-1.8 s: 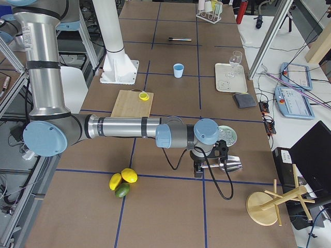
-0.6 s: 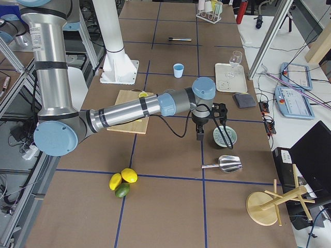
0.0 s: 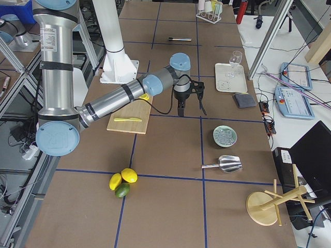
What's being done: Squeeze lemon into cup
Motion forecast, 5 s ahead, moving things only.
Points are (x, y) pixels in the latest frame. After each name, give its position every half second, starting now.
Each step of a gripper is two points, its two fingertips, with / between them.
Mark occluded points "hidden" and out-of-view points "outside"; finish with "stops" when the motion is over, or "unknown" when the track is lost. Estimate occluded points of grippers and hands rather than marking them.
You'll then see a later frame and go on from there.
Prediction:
robot's right gripper: (183, 102)/(181, 116) (169, 89)/(166, 101) (155, 83)/(152, 94) (146, 86)/(143, 96) (144, 89)/(142, 99) (143, 89)/(141, 99) (143, 90)/(141, 100) (144, 90)/(142, 100) (146, 91)/(143, 101) stops

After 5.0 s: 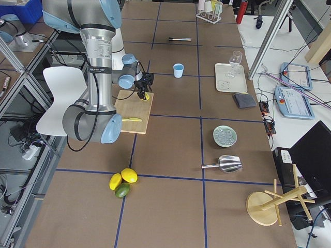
lemon slice: (146, 96) (146, 96) (146, 95) (146, 95) (145, 94) (148, 90) (156, 80) (164, 70) (170, 67) (175, 66) (179, 65)
lemon slice: (146, 96) (146, 96) (145, 95) (143, 92) (141, 89) (139, 87) (139, 87) (139, 87) hidden hidden hidden
robot's right gripper: (147, 92)/(145, 100) (147, 93)/(145, 100) (147, 93)/(146, 99) (147, 93)/(146, 99) (148, 93)/(147, 97) (149, 92)/(149, 95) (153, 86)/(152, 89) (166, 70)/(165, 73) (183, 61)/(183, 63) (185, 62)/(184, 65) (181, 64)/(181, 67)

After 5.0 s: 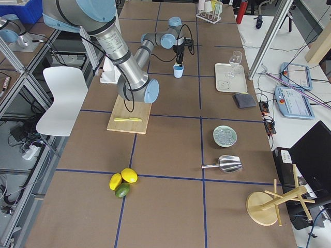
metal muddler with black tip: (180, 39) (180, 39) (180, 39) (180, 39) (180, 39) (180, 39) (180, 39) (180, 39) (182, 38) (187, 35) (191, 32)
robot's left gripper: outside outside outside (193, 3)/(192, 7) (189, 10)/(189, 15) (182, 25)/(183, 30) (182, 34)/(183, 39) (183, 36)/(183, 42) (182, 39)/(183, 42) (183, 38)/(184, 40) (195, 31)/(195, 33)
robot's right gripper: (181, 64)/(181, 67) (181, 62)/(180, 68) (183, 61)/(181, 69) (191, 68)/(190, 77) (200, 81)/(201, 91) (202, 95)/(205, 107) (201, 100)/(204, 113) stops

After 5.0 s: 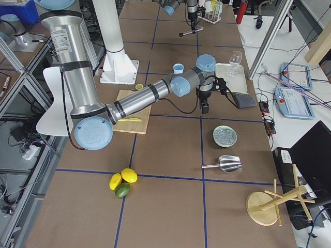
metal muddler with black tip: (191, 32) (196, 28) (198, 26) (195, 29) (191, 35) (188, 43) (185, 51) (184, 55) (183, 57) (184, 52) (185, 46)
robot's left gripper: (194, 32)/(194, 34) (202, 26)/(201, 28) (205, 23)/(204, 24) (199, 26)/(199, 27) (192, 37)/(191, 38) (189, 44)/(188, 46) (189, 48)/(188, 50) (188, 52)/(187, 54) (186, 56)/(185, 58) (185, 58)/(184, 59) (187, 49)/(186, 51)

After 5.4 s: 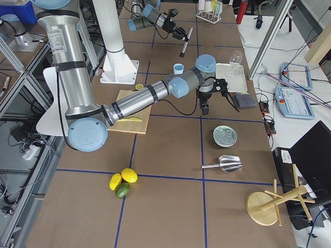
metal muddler with black tip: (186, 42) (188, 38) (190, 33) (188, 30) (184, 27) (183, 28) (182, 28) (181, 29) stops
robot's left gripper: (190, 40)/(189, 41) (196, 38)/(194, 39) (196, 32)/(195, 34) (189, 31)/(189, 33) (188, 27)/(187, 29) (187, 28)/(186, 30) (184, 29)/(184, 31) (182, 30)/(182, 32) (182, 29)/(181, 32) (187, 23)/(187, 29) (202, 5)/(201, 10)

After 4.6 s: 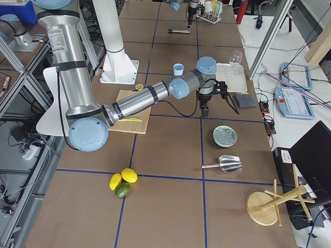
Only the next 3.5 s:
robot's left gripper: (189, 22)/(189, 27) (203, 2)/(202, 8) outside outside outside outside stops
robot's right gripper: (202, 103)/(204, 116) (202, 105)/(204, 119) (201, 114)/(202, 128) (202, 131)/(203, 147) (195, 143)/(195, 160) (193, 149)/(192, 167) (193, 152)/(191, 169) (192, 153)/(190, 170)

